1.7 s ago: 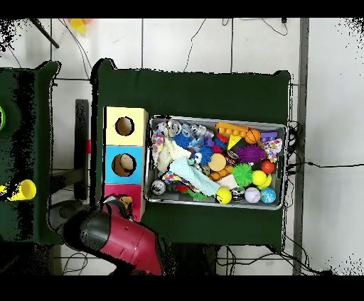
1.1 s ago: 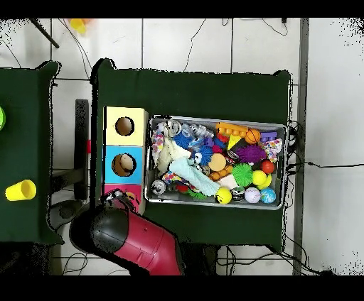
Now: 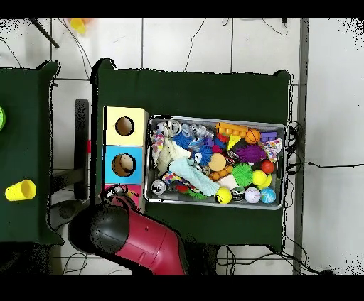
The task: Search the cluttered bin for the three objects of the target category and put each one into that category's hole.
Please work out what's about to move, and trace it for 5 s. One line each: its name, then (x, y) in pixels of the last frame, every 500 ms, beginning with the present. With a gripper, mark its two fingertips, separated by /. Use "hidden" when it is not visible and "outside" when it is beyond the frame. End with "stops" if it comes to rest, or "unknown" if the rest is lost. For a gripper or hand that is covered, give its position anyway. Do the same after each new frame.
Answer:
small doll with orange hair: (124, 198) (130, 190) (159, 191) (178, 193) (178, 193) hidden (178, 193) stops
gripper: (130, 195)/(130, 195) (127, 191)/(134, 200) (128, 189)/(136, 200) (128, 186)/(137, 197) (156, 180)/(163, 191) (212, 179)/(216, 192) (221, 187)/(226, 198) (209, 184)/(215, 194) (199, 182)/(206, 192) (196, 181)/(204, 191) (188, 183)/(196, 192)

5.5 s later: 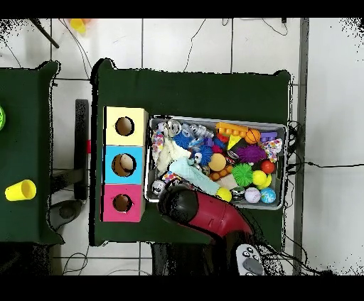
small doll with orange hair: hidden hidden hidden hidden hidden hidden hidden (183, 184) (180, 180) (175, 179) hidden
gripper: (180, 185)/(188, 193) (180, 186)/(187, 194) (179, 187)/(187, 194) (179, 187)/(187, 195) (182, 190)/(184, 192) (182, 191)/(182, 191) (187, 193)/(187, 193) (197, 186)/(197, 186) (197, 181)/(197, 181) (181, 180)/(181, 180) (160, 178)/(160, 178)

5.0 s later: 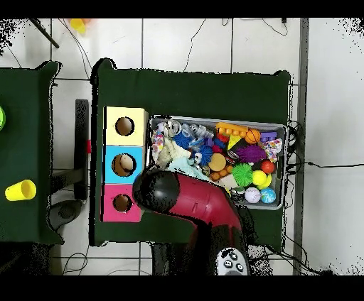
small doll with orange hair: hidden hidden hidden hidden hidden hidden (111, 197) (109, 199) (117, 200) (125, 200) (124, 200)
gripper: (164, 178)/(164, 178) (138, 180)/(138, 180) (128, 181)/(128, 181) (131, 183)/(131, 183) (136, 180)/(136, 180) (138, 186)/(138, 186) (123, 195)/(123, 195) (113, 203)/(113, 203) (123, 202)/(123, 202) (131, 199)/(131, 199) (131, 199)/(131, 199)

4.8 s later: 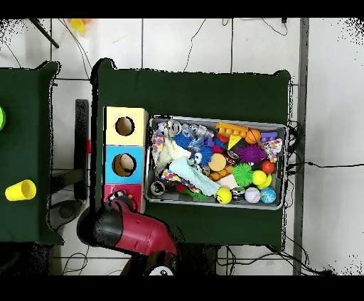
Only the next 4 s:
gripper: (131, 199)/(131, 199) (130, 200)/(131, 201) (126, 198)/(131, 204) (127, 198)/(131, 204) (126, 200)/(130, 205) (135, 202)/(135, 202) (140, 202)/(140, 202) (168, 197)/(168, 197) (213, 186)/(213, 186)

